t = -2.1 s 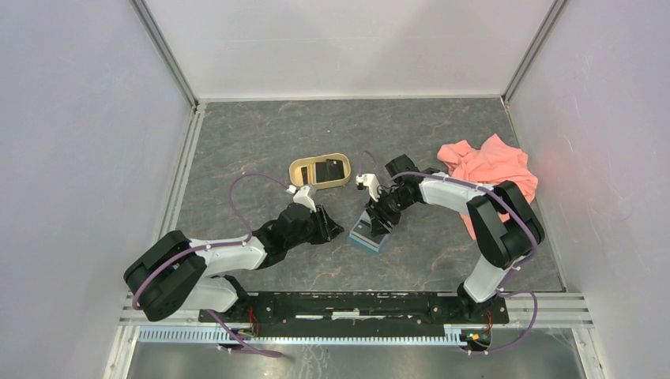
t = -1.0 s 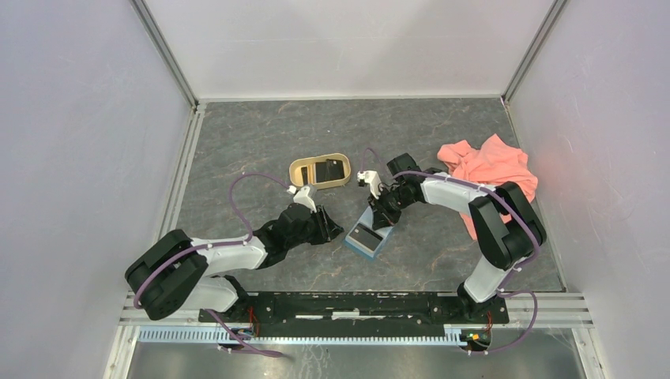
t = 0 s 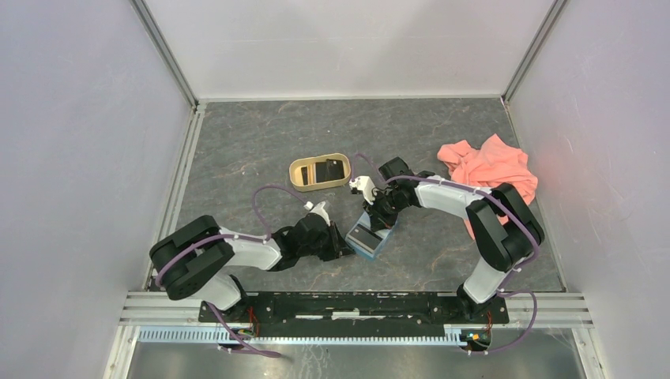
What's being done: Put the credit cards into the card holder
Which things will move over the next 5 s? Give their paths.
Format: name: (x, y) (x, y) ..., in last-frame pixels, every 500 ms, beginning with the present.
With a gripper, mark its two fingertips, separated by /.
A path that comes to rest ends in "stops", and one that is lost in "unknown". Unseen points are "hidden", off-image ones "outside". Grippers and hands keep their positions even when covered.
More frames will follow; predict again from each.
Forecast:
blue card holder: (371, 233) (372, 233) (373, 232) (373, 232) (373, 232) (373, 232) (374, 230) (376, 224) stops
black credit card: (365, 238) (367, 236) (368, 236) (368, 236) (369, 236) (369, 236) (368, 233) (368, 227) stops
robot's left gripper: (352, 252)/(354, 251) (356, 250)/(356, 250) (358, 249)/(358, 249) (358, 249)/(358, 249) (358, 249)/(358, 249) (358, 248)/(358, 248) (355, 241)/(355, 241) (343, 214)/(344, 214) (317, 211)/(332, 209) (332, 237)/(348, 230) (340, 238)/(356, 228)
robot's right gripper: (372, 229)/(372, 229) (373, 223)/(373, 223) (372, 228)/(372, 228) (368, 232)/(368, 232) (374, 221)/(374, 221) (373, 228)/(373, 228) (380, 213)/(380, 211) (396, 196)/(399, 188) (393, 209)/(396, 195) (403, 214)/(407, 204) (407, 218)/(409, 213)

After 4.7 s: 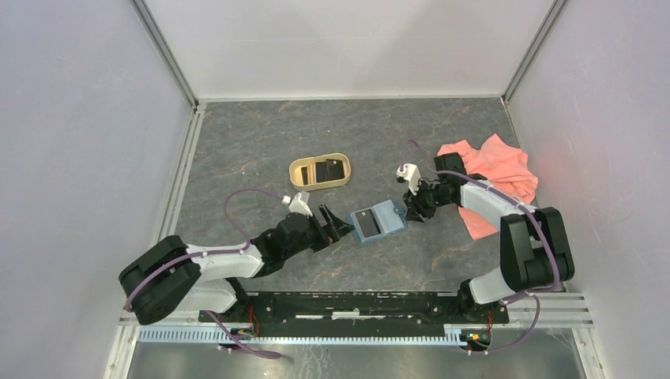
robot's left gripper: (336, 235)/(352, 227) (343, 236)/(357, 225) (351, 231)/(361, 221) (360, 233)/(368, 225) (366, 228)/(368, 227) (363, 220)/(365, 220) stops
robot's right gripper: (405, 218)/(408, 210) (403, 220)/(405, 216) (401, 220)/(403, 216) (399, 220)/(401, 216) (400, 221)/(402, 215) (394, 217)/(401, 202) (381, 215)/(393, 198) (387, 208)/(398, 195) (394, 196)/(399, 190) (387, 201)/(394, 193) (382, 211)/(390, 201)

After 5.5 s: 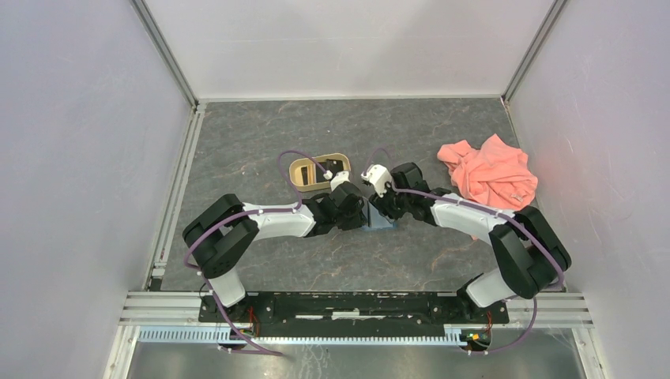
blue card holder: (378, 214) (378, 214) (378, 214) (380, 213) (387, 213) stops
robot's left gripper: (362, 221)/(364, 220) (362, 221)/(364, 220) (362, 221)/(364, 220) (362, 221)/(365, 220) (374, 222)/(382, 220) (383, 217)/(397, 215) (393, 208)/(400, 207) (388, 200)/(390, 200) (388, 200)/(390, 199) (388, 200)/(389, 200) (373, 191)/(378, 191)
robot's right gripper: (381, 212)/(388, 202) (388, 204)/(392, 197) (391, 200)/(392, 198) (393, 196)/(393, 196) (393, 199)/(393, 199) (394, 199)/(394, 199) (399, 198)/(399, 198) (400, 198)/(400, 198) (396, 201)/(396, 201) (392, 208)/(392, 208) (394, 195)/(396, 188)

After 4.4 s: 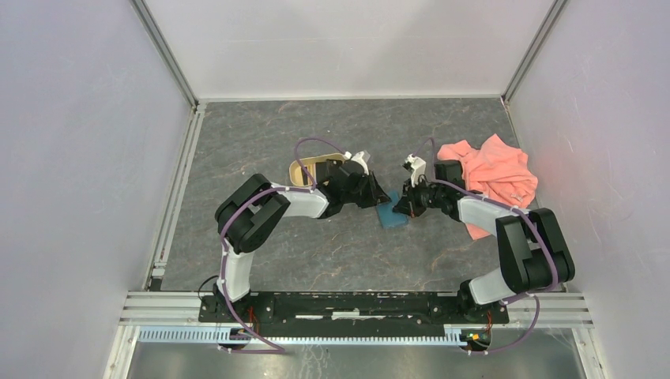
robot's left gripper: (388, 200)/(389, 200) (380, 200)/(382, 200) (340, 197)/(356, 198) (361, 214)/(370, 212) (377, 218)/(384, 215) (381, 233)/(385, 232) (389, 238)/(393, 237) (358, 190)/(381, 200) (357, 199)/(373, 205) (365, 198)/(376, 201) (369, 199)/(377, 201)
robot's right gripper: (393, 209)/(393, 209) (392, 200)/(395, 194) (399, 207)/(405, 195) (401, 215)/(409, 207) (398, 216)/(402, 211) (392, 221)/(396, 215) (405, 210)/(410, 195) (395, 210)/(397, 181) (389, 208)/(390, 191) (388, 206)/(390, 196) (389, 206)/(390, 198)

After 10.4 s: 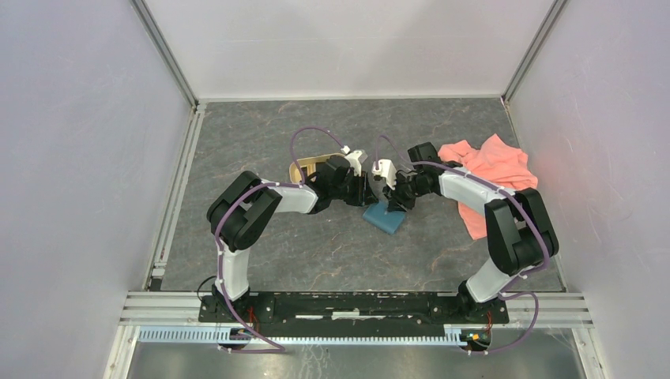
robot's left gripper: (373, 200)/(377, 201) (374, 200)/(377, 201) (374, 200)/(377, 201) (374, 200)/(377, 201) (374, 200)/(377, 201) (366, 194)/(378, 196) (348, 202)/(359, 204) (369, 202)/(370, 202) (381, 205)/(381, 205) stops

